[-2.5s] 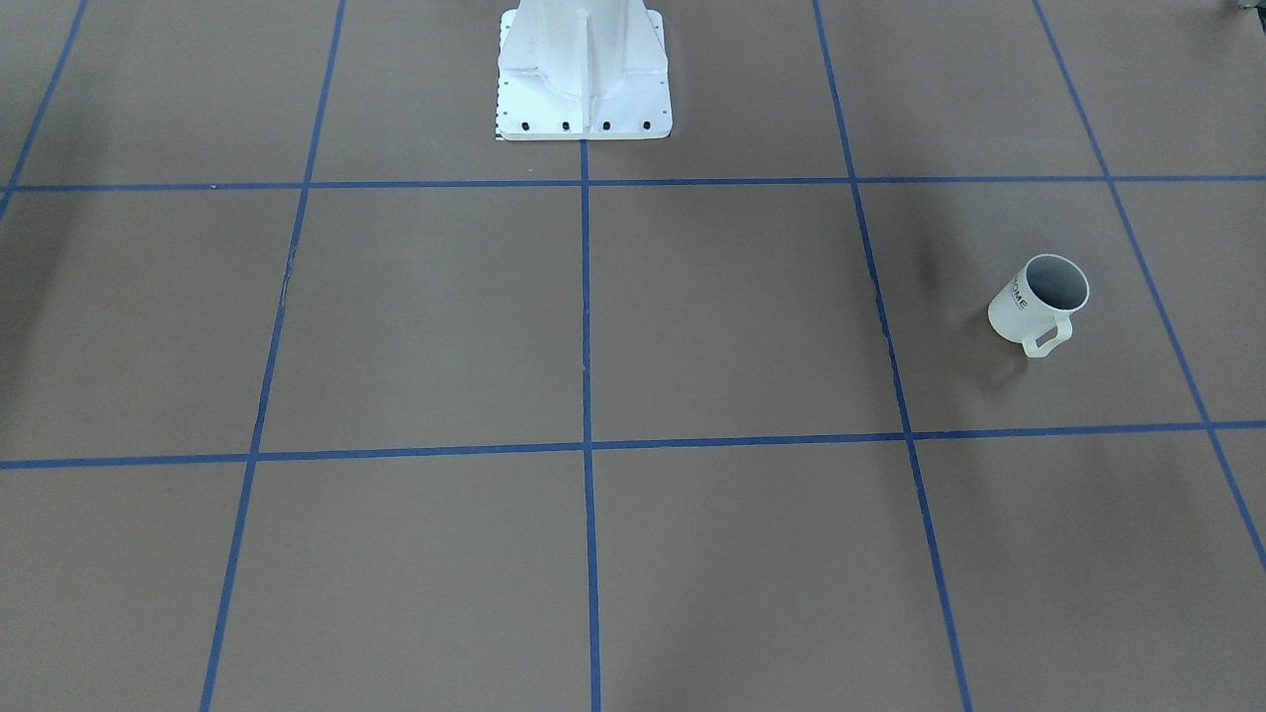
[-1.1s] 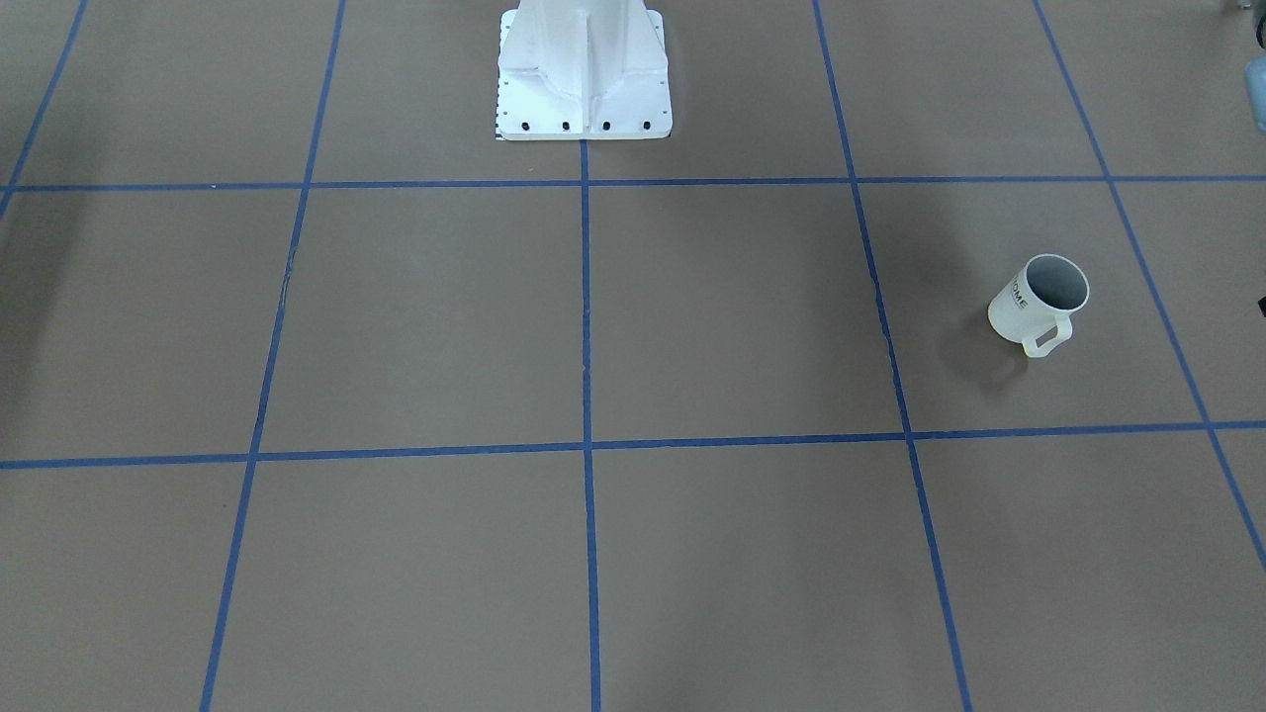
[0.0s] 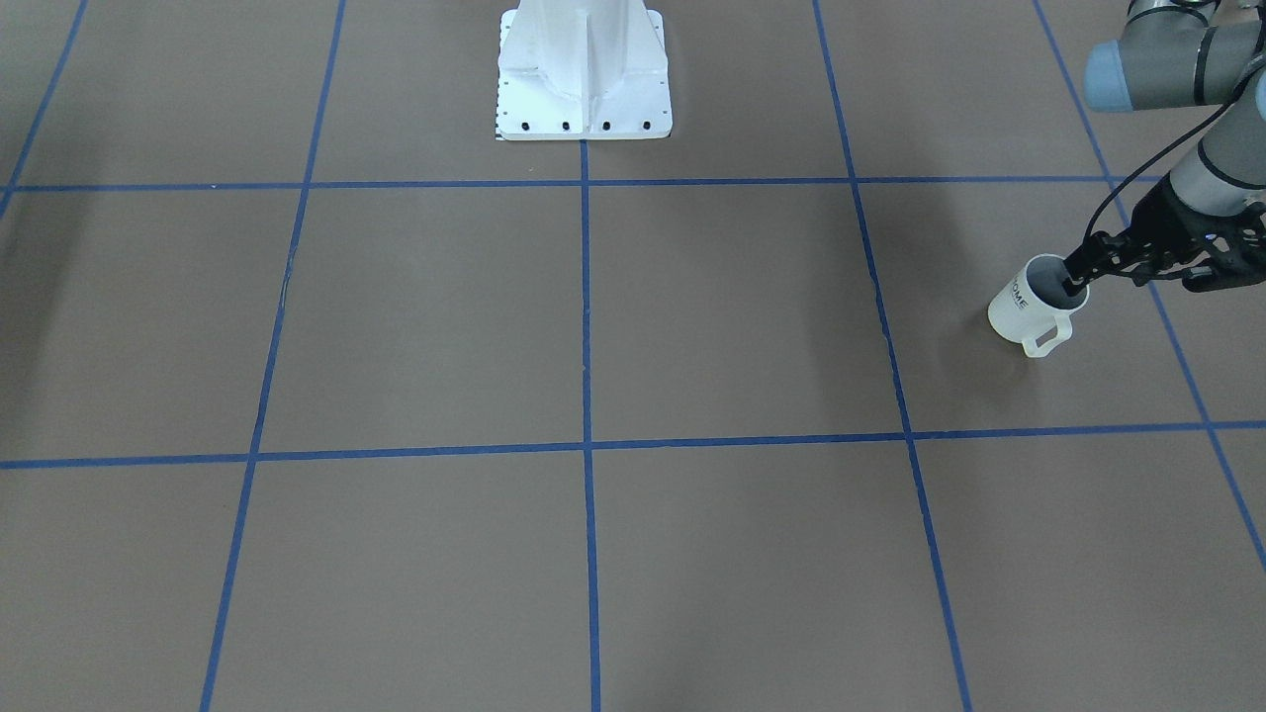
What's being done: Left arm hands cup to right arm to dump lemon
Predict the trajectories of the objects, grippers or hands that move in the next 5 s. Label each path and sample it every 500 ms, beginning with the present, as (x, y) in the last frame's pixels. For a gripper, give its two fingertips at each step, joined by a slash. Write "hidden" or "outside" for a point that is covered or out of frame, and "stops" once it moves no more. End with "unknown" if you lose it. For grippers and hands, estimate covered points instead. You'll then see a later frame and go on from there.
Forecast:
white mug: (1038, 305) (1036, 309) (1033, 314) (1031, 318) (1005, 338) (954, 353) (869, 375) (769, 401) (673, 423) (601, 422) (561, 397)
yellow-green lemon: hidden hidden hidden hidden hidden hidden hidden hidden (666, 429) (595, 428) (557, 404)
robot's left gripper: (1125, 273)/(1062, 282) (1104, 274)/(1046, 282) (1066, 280)/(1059, 281) (1060, 290)/(1058, 290) (1039, 314)/(1036, 315) (1004, 324)/(1000, 325) (880, 341)/(877, 343) (779, 370)/(776, 371) (709, 396)/(706, 398) (630, 397)/(627, 399) (591, 370)/(588, 372)
robot's right gripper: outside outside outside outside outside (237, 366)/(149, 400) (355, 346)/(272, 392) (456, 331)/(375, 377) (511, 308)/(433, 344) (544, 293)/(468, 325) (544, 302)/(469, 332)

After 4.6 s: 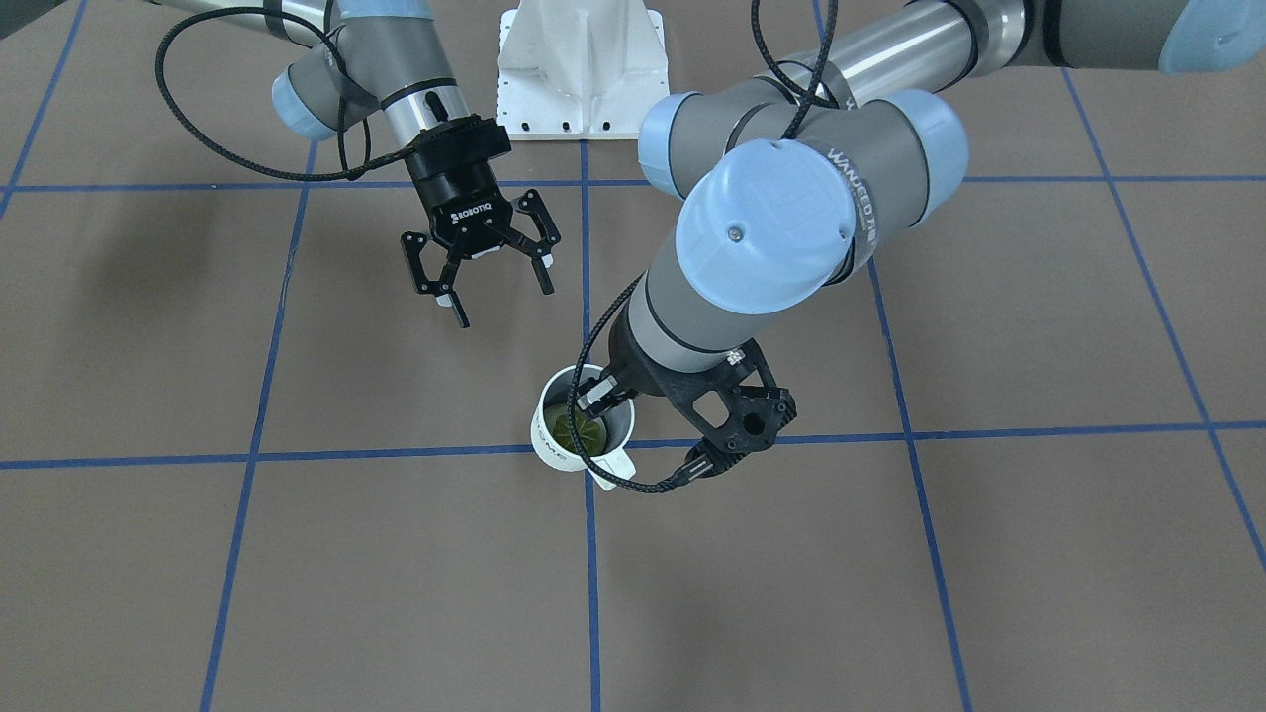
white mug: (583, 421) (554, 390) (531, 361) (522, 343) (518, 335) (513, 320) (499, 313) (470, 319) (441, 324) (372, 318) (216, 285)
yellow-green lemon: (578, 427) (551, 397) (529, 370) (522, 353) (518, 345) (513, 332) (499, 327) (471, 332) (443, 338) (373, 331) (210, 294)
robot's left gripper: (619, 392)/(615, 394) (584, 362)/(581, 364) (566, 337)/(563, 339) (558, 318)/(555, 320) (556, 312)/(552, 314) (549, 295)/(546, 296) (541, 283)/(538, 285) (555, 264)/(515, 284) (603, 279)/(524, 318) (683, 347)/(606, 384) (718, 365)/(642, 399)
robot's right gripper: (547, 294)/(471, 326) (544, 303)/(468, 332) (548, 308)/(472, 336) (550, 311)/(474, 339) (547, 314)/(471, 342) (546, 315)/(469, 343) (547, 315)/(472, 343) (549, 316)/(480, 342) (534, 317)/(463, 342) (419, 360)/(338, 380) (245, 349)/(157, 366)

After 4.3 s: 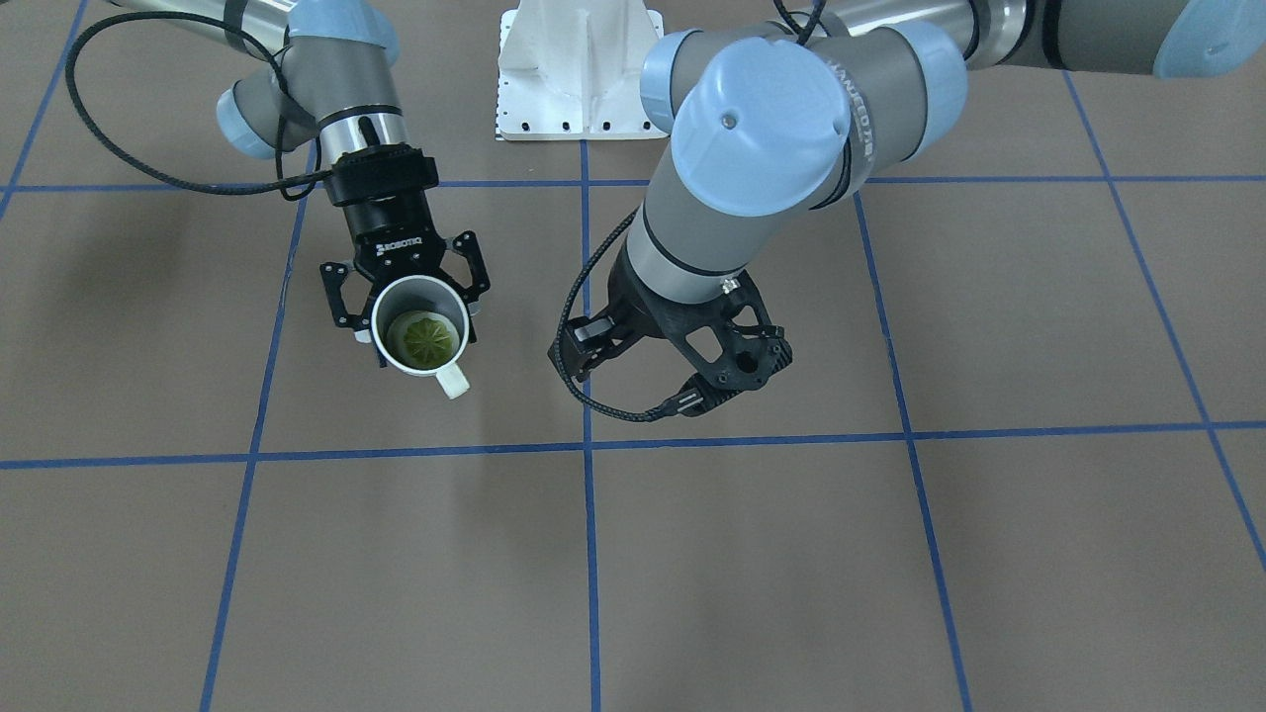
white mug: (421, 328) (265, 295) (108, 262) (26, 245) hidden hidden hidden hidden hidden hidden hidden
yellow-green lemon: (423, 342) (261, 305) (99, 269) (14, 249) hidden hidden hidden hidden hidden hidden hidden
robot's left gripper: (658, 330)/(580, 370) (714, 364)/(638, 399) (726, 361)/(650, 394) (738, 354)/(663, 386) (737, 352)/(661, 383) (740, 356)/(663, 387) (744, 360)/(666, 390) (745, 359)/(666, 388) (749, 359)/(669, 388) (757, 363)/(676, 391) (759, 364)/(678, 393)
robot's right gripper: (470, 343)/(393, 366) (295, 364)/(208, 381) (141, 296)/(52, 314) (13, 238)/outside outside outside outside outside outside outside outside

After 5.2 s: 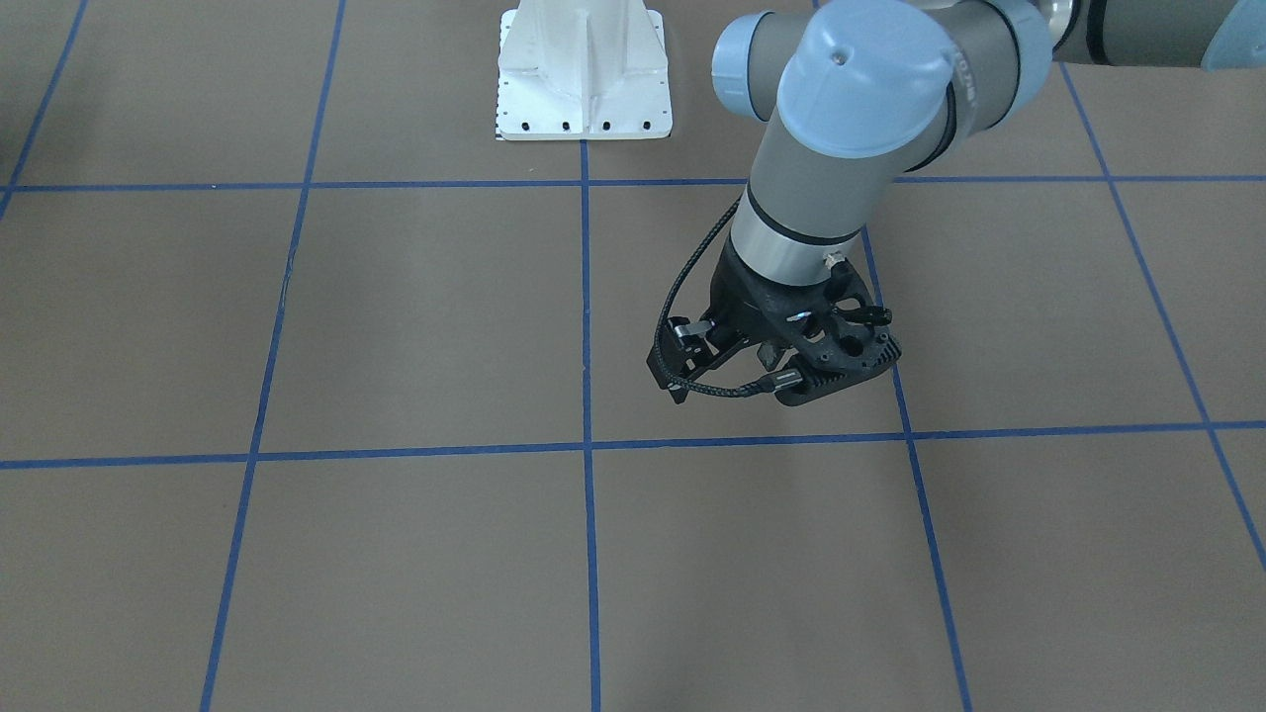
robot's right gripper: outside outside outside outside outside outside outside outside outside outside (99, 427)/outside

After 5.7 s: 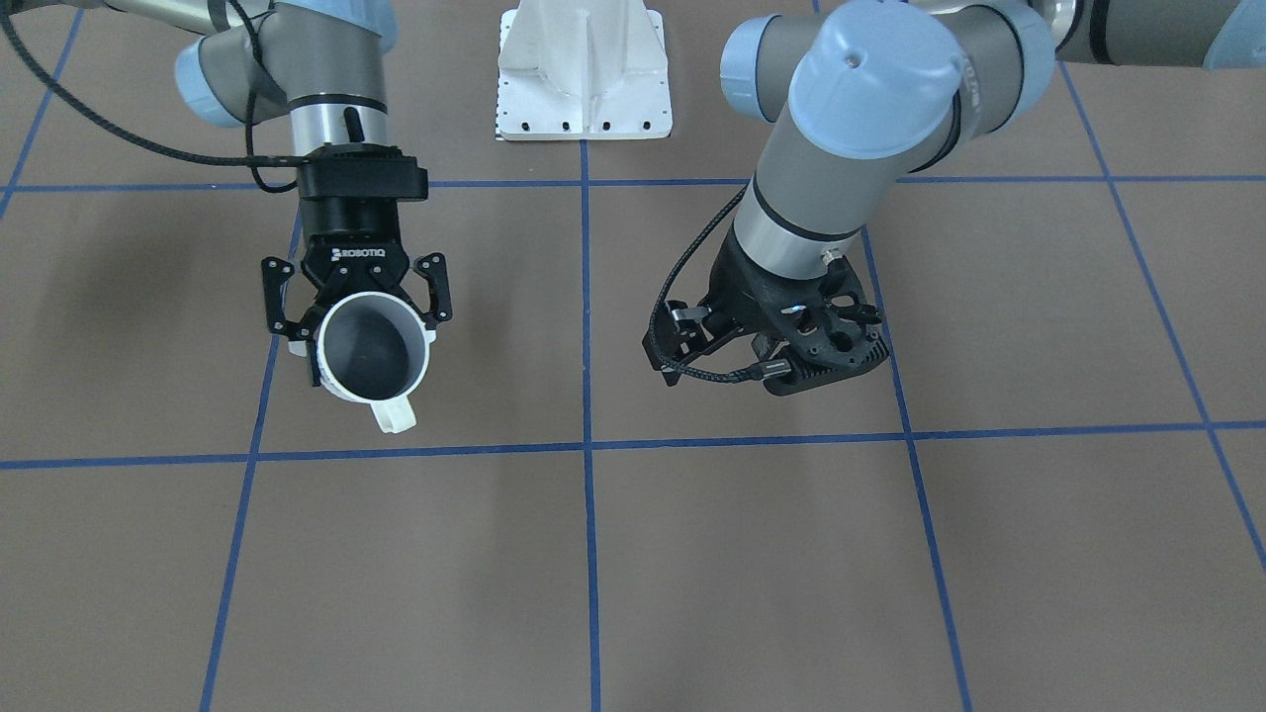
white mug: (372, 352) (424, 340) (476, 327) (491, 318) (495, 310) (498, 304) (498, 303) (498, 303) (509, 313) (575, 381) (642, 449)
robot's left gripper: (753, 353)/(671, 375) (717, 309)/(635, 326) (643, 265)/(563, 281) (602, 269)/(520, 285) (597, 284)/(516, 303) (581, 294)/(510, 310) (566, 296)/(512, 307) (549, 298)/(523, 303) (542, 301)/(533, 303) (544, 305)/(538, 306) (610, 373)/(605, 374)
robot's right gripper: (413, 377)/(321, 388) (495, 354)/(411, 365) (522, 347)/(441, 356) (524, 345)/(444, 353) (530, 332)/(450, 337) (532, 328)/(453, 333) (534, 328)/(454, 333) (534, 328)/(454, 333) (534, 328)/(452, 333) stops

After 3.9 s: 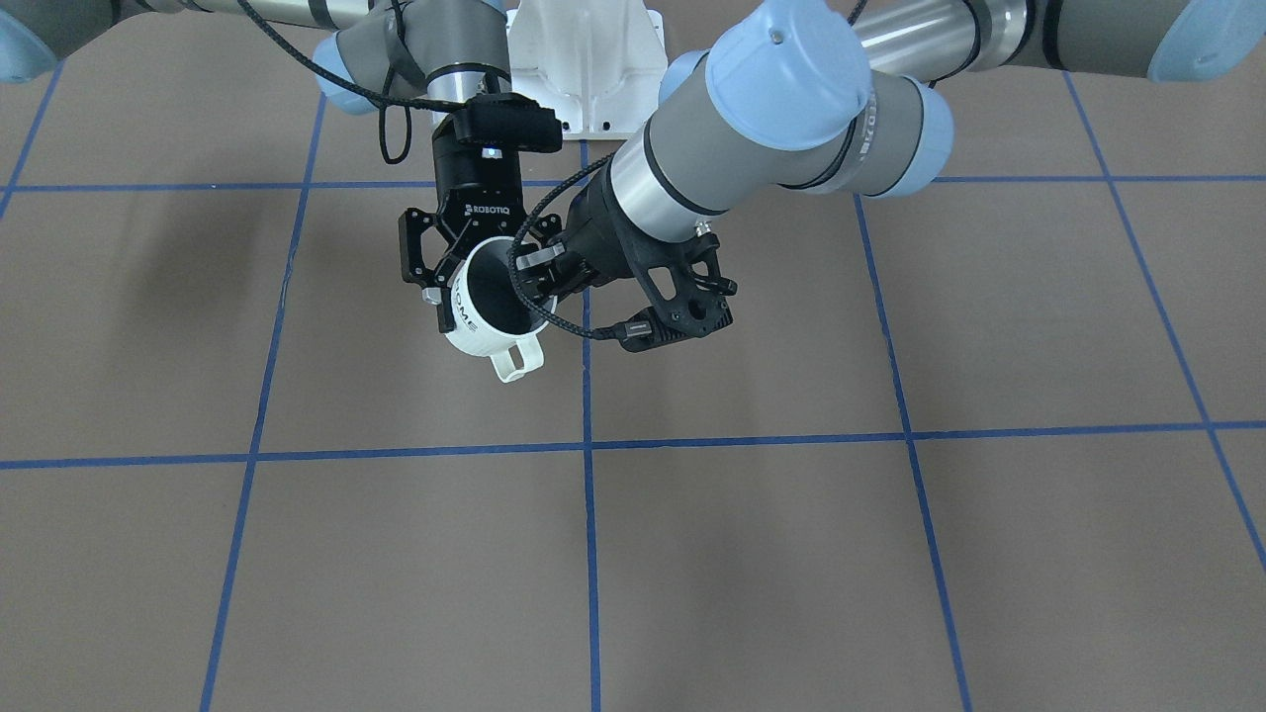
white mug: (498, 303) (565, 371) (632, 439) (699, 507) (874, 575) (1004, 553) (1052, 481) (1066, 396) (1074, 322) (1050, 308) (1046, 307)
robot's left gripper: (546, 300)/(530, 304) (542, 303)/(536, 304) (593, 357)/(588, 358) (734, 474)/(730, 477) (913, 557)/(908, 559) (1073, 525)/(1068, 526) (1115, 405)/(1111, 405) (1132, 329)/(1128, 329) (1100, 304)/(1096, 305) (1077, 292)/(1073, 292) (1089, 278)/(1050, 281)
robot's right gripper: (533, 329)/(453, 334) (536, 325)/(446, 330) (534, 326)/(444, 331) (534, 330)/(442, 341) (427, 395)/(319, 430) (193, 407)/(72, 443) (25, 373)/outside outside outside outside outside

